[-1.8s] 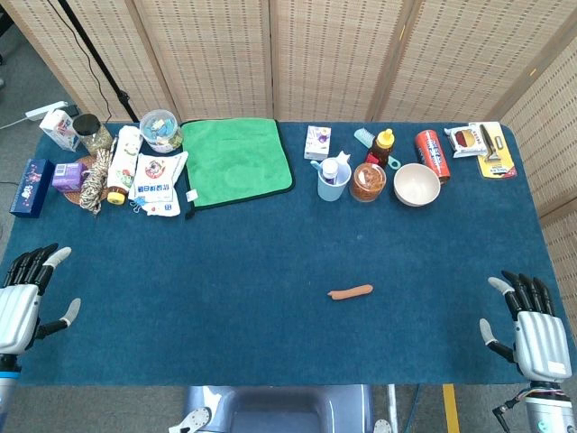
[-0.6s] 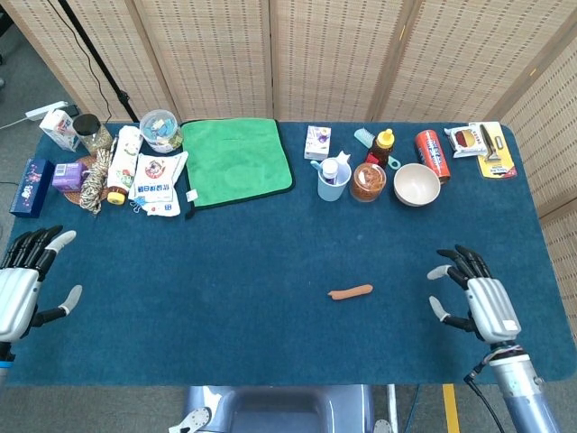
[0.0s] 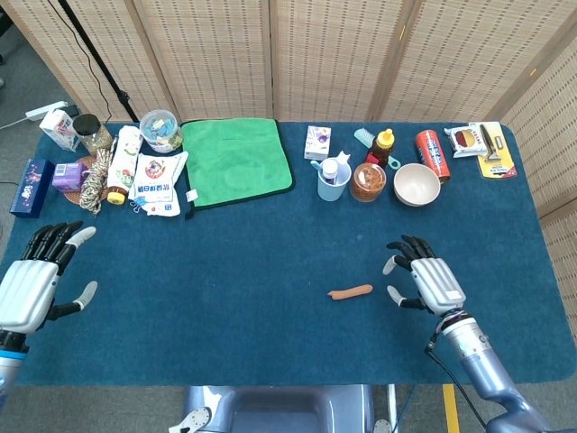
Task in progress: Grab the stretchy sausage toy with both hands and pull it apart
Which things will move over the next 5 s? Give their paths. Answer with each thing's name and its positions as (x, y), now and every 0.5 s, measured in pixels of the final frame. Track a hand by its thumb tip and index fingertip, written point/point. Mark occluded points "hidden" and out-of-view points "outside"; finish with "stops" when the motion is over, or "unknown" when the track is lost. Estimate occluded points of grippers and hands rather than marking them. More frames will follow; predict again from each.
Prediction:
orange stretchy sausage toy: (351, 292) (351, 292) (351, 292) (351, 292) (351, 293) (351, 292) (349, 288) (335, 288) (313, 293) (296, 299) (287, 302)
left robot hand: (95, 283)/(94, 229) (90, 284)/(89, 232) (87, 286)/(86, 234) (84, 287)/(82, 235) (83, 286)/(81, 234) (84, 286)/(83, 234) (105, 284)/(111, 242) (161, 288)/(174, 258) (215, 296)/(233, 274) (239, 304)/(261, 281) (248, 307)/(273, 286)
right robot hand: (389, 288)/(385, 272) (378, 288)/(374, 274) (369, 292)/(365, 278) (363, 294)/(359, 281) (363, 296)/(359, 285) (363, 295)/(360, 285) (361, 292)/(359, 282) (347, 294)/(345, 284) (326, 298)/(324, 288) (309, 304)/(307, 294) (300, 307)/(299, 297)

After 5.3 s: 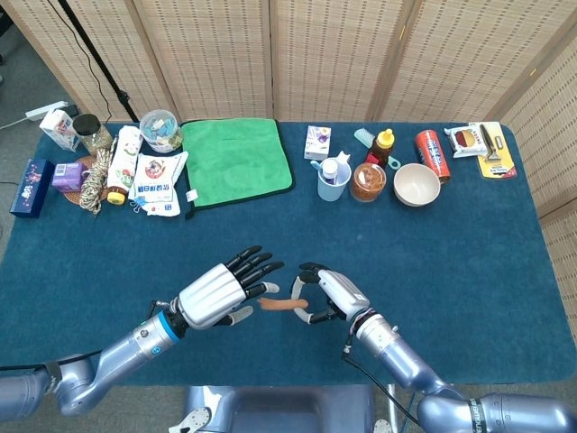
orange stretchy sausage toy: (283, 304) (281, 302) (284, 299) (286, 299) (286, 300) (286, 301) (286, 301) (287, 300) (288, 297) (285, 290) (280, 280)
left robot hand: (252, 309)/(278, 290) (260, 309)/(281, 294) (262, 305)/(282, 291) (265, 303)/(282, 291) (268, 302)/(280, 293) (269, 302)/(279, 295) (270, 301)/(278, 294) (269, 298)/(278, 293) (266, 292)/(274, 287) (250, 274)/(257, 271) (230, 260)/(235, 257)
right robot hand: (297, 309)/(295, 299) (293, 308)/(292, 298) (295, 305)/(294, 296) (298, 306)/(297, 297) (298, 307)/(297, 298) (298, 307)/(297, 298) (298, 308)/(297, 299) (298, 309)/(297, 300) (302, 307)/(302, 298) (312, 306)/(311, 297) (322, 303)/(321, 294)

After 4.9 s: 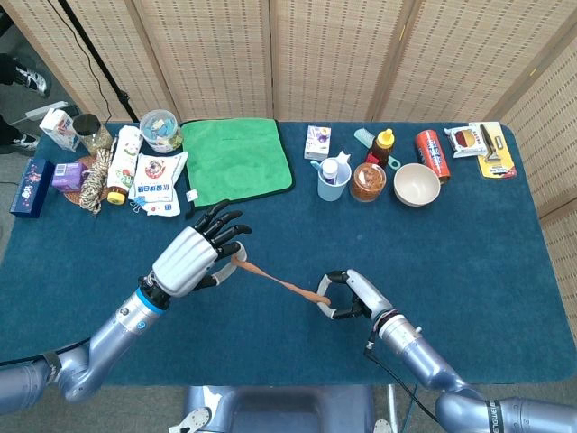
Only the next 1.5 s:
orange stretchy sausage toy: (282, 282) (273, 272) (267, 262) (262, 256)
left robot hand: (235, 263)/(241, 260) (208, 247)/(214, 244) (188, 234)/(193, 229) (174, 222)/(179, 217)
right robot hand: (320, 304)/(319, 295) (330, 300)/(330, 292) (337, 298)/(337, 290) (343, 299)/(343, 290)

